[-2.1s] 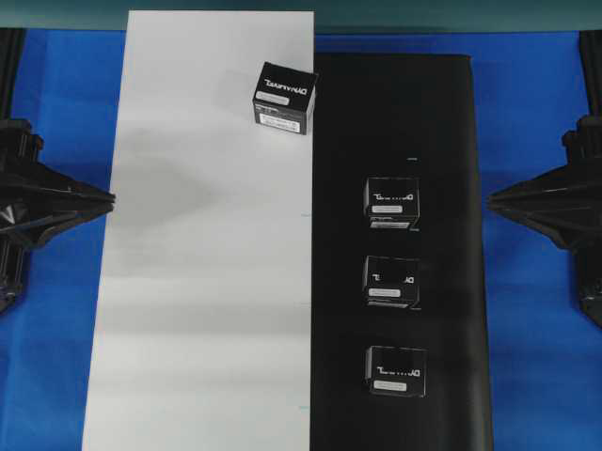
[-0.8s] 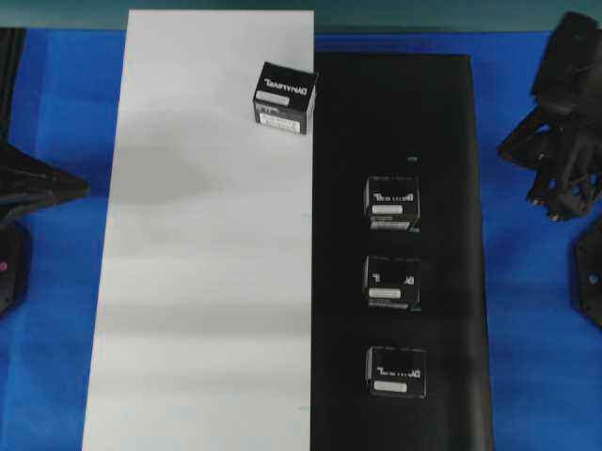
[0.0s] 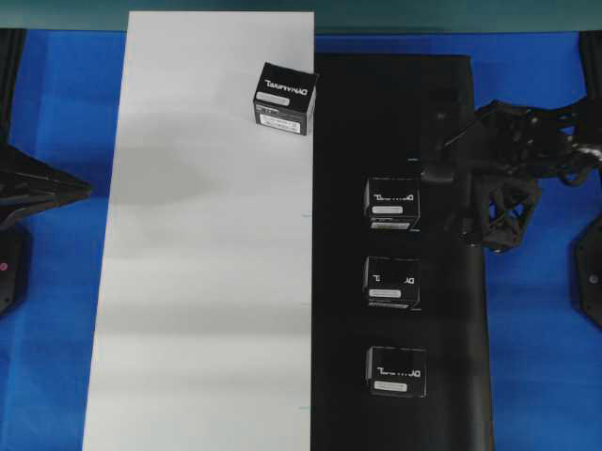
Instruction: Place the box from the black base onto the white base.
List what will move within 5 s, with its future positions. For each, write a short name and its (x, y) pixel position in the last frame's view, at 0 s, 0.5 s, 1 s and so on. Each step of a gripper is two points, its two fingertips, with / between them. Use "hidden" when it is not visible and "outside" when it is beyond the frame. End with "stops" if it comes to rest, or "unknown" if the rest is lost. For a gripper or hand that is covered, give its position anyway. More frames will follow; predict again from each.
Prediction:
black Dynamixel box: (391, 203) (390, 202) (387, 200) (387, 199) (389, 193) (391, 184) (391, 177) (344, 177) (297, 178) (279, 181) (280, 185)
robot's right gripper: (445, 232)/(448, 169) (419, 236)/(422, 174) (389, 233)/(392, 172) (380, 235)/(384, 174) (382, 232)/(386, 181) (390, 219)/(393, 182) (392, 205)/(393, 163) (333, 203)/(333, 158) (291, 201)/(291, 156) (279, 208)/(278, 164) (285, 213)/(285, 171)

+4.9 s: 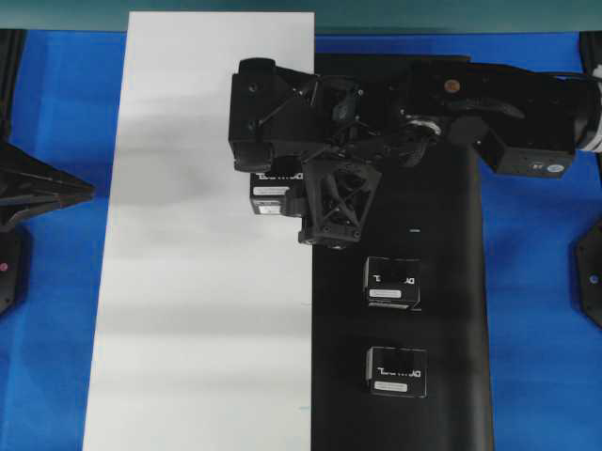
robot's right gripper: (282, 212)/(282, 170) (283, 213)/(284, 171) (285, 210)/(287, 165) (291, 221)/(294, 152) (308, 218)/(314, 147) (366, 206)/(373, 130) (417, 214)/(421, 135) (460, 220)/(462, 140) (475, 220)/(477, 143) (479, 228)/(479, 151) (487, 228)/(486, 150)

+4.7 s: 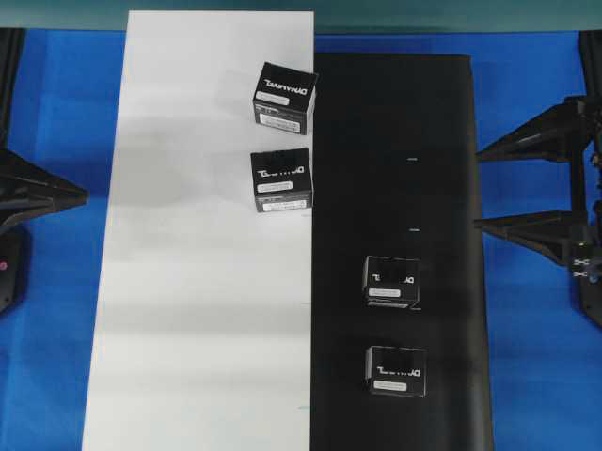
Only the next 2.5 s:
robot's left gripper: (63, 179)/(63, 179) (63, 179)/(63, 179) (64, 181)/(64, 181) (65, 182)/(65, 182) (53, 183)/(53, 183) (58, 206)/(58, 206)
robot's right gripper: (482, 229)/(481, 151) (487, 228)/(486, 150) (495, 234)/(493, 155) (492, 245)/(490, 171) (507, 237)/(504, 158) (513, 248)/(506, 167)

